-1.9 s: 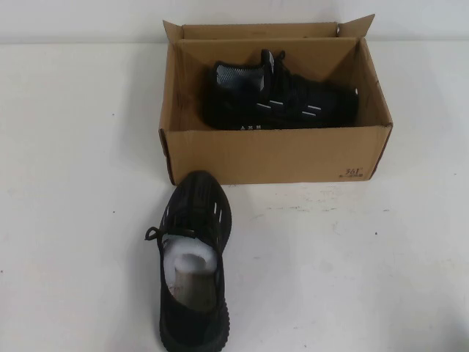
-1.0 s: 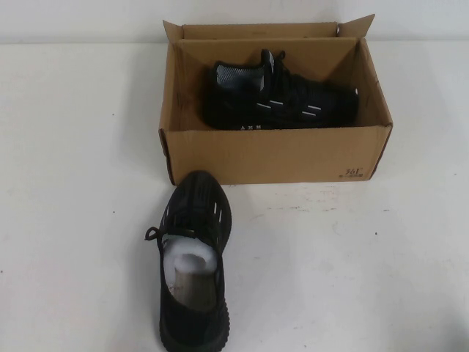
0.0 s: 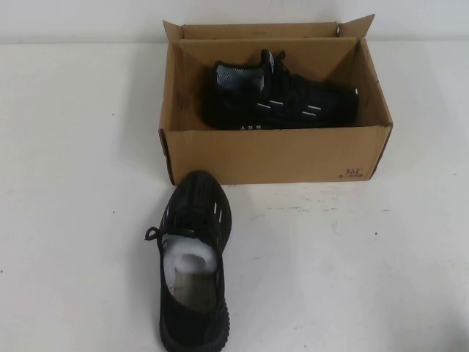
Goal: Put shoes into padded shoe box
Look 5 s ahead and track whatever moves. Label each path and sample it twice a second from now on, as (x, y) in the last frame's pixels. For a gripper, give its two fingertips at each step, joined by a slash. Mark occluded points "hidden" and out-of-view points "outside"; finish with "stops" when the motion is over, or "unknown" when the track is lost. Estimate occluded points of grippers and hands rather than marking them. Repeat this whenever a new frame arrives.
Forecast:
robot's left gripper: outside outside outside (80, 226)/(80, 226) (177, 214)/(176, 228) (188, 220)/(185, 244) (194, 223)/(191, 246) (196, 224)/(194, 239) (197, 231)/(196, 240) (199, 226)/(197, 244) (200, 236)/(199, 250)

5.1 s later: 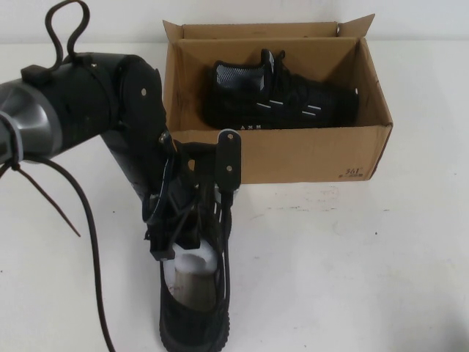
black sneaker with white stuffing: (194, 262) (193, 264) (191, 268) (203, 237) (242, 121) (266, 86) (285, 76) (276, 73) (267, 93) (271, 99) (281, 104)
robot's left gripper: (199, 240)/(198, 249) (197, 243)/(197, 244) (195, 235)/(195, 236) (189, 196)/(190, 197) (223, 55)/(225, 56) (267, 34)/(268, 34) (276, 40)/(277, 40) (274, 39)/(275, 39) (280, 66)/(281, 65) (288, 73)/(289, 73) (299, 79)/(300, 79)

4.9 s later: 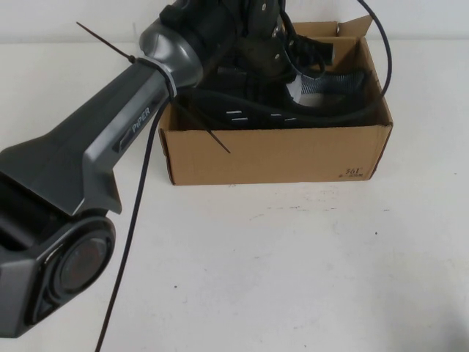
black sneaker with white stuffing: (281, 103) (281, 104) (278, 113) (285, 103) (283, 119) (284, 123) (287, 124) (290, 124) (289, 126) (288, 127) (280, 129)
robot's left gripper: (298, 77)/(299, 76) (295, 75)/(297, 75) (296, 94)/(297, 94) (292, 66)/(293, 66) (297, 111)/(298, 111) (300, 112)/(301, 112) (304, 112)/(333, 121) (295, 100)/(331, 111) (295, 104)/(318, 111) (307, 107)/(308, 108) (293, 103)/(293, 104)

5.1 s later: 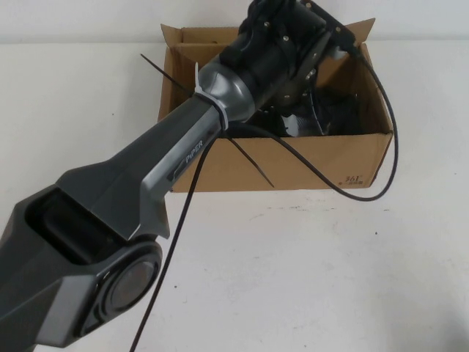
robot's left gripper: (299, 105)/(299, 105) (309, 109)/(324, 120) (284, 72)/(297, 81) (186, 88)/(186, 88) (156, 139)/(156, 139) (158, 150)/(158, 150) outside outside outside stops

